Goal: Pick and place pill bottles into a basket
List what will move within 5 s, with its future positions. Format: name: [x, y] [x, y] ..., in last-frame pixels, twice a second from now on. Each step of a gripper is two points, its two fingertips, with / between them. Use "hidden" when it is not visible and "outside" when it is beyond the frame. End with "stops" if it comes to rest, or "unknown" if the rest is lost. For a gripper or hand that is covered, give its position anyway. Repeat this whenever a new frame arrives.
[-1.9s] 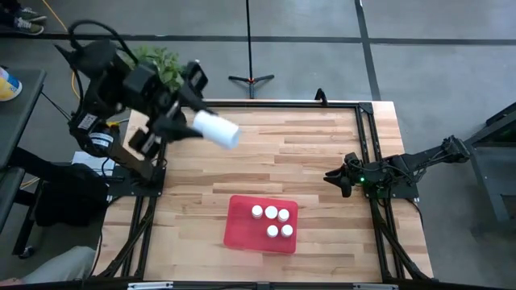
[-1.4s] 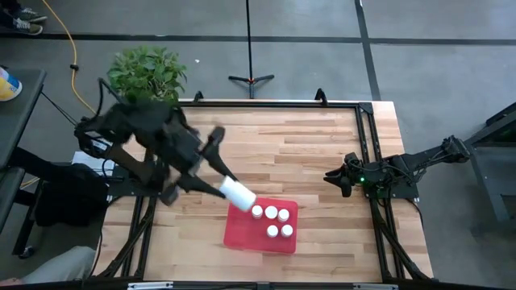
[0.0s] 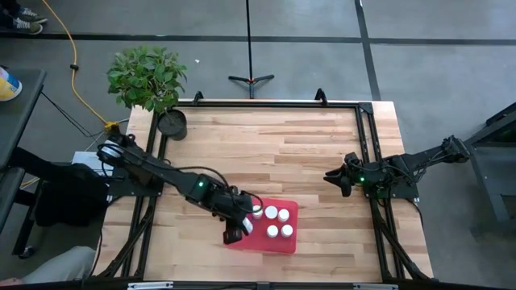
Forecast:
white pill bottle: [244, 224] hidden hidden hidden hidden hidden hidden hidden [259, 230] stops
robot's left gripper: [243, 216]/[245, 227] [236, 215]/[237, 226] [234, 216]/[237, 227] [246, 215]/[248, 226] [253, 221]/[255, 232] [255, 220]/[257, 231] [257, 223]/[259, 233] [262, 219]/[265, 240] [267, 212]/[270, 235] [270, 177]/[276, 203] [247, 140]/[257, 167]

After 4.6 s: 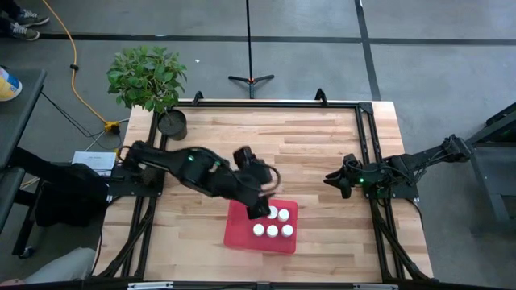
robot's left gripper: [268, 169]/[275, 195] [238, 130]/[250, 156] [203, 111]/[220, 135] [184, 120]/[201, 140] [181, 131]/[195, 146] [184, 147]/[193, 158] [192, 155]/[201, 162] [208, 153]/[220, 163] [207, 154]/[219, 165] [210, 147]/[219, 165] [206, 156]/[206, 176]
robot's right gripper: [323, 181]/[324, 178] [323, 181]/[324, 177] [322, 168]/[323, 163] [329, 151]/[332, 147] [331, 151]/[333, 146] [327, 153]/[328, 148] [331, 150]/[330, 145] [335, 151]/[334, 146] stops

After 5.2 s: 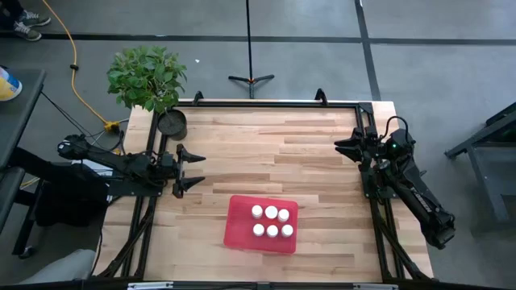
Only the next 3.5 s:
robot's right gripper: [336, 148]/[334, 143] [338, 146]/[336, 141] [342, 146]/[340, 140] [337, 154]/[335, 148] [327, 167]/[325, 161] [324, 167]/[323, 161] [323, 168]/[323, 161] [318, 172]/[318, 165]

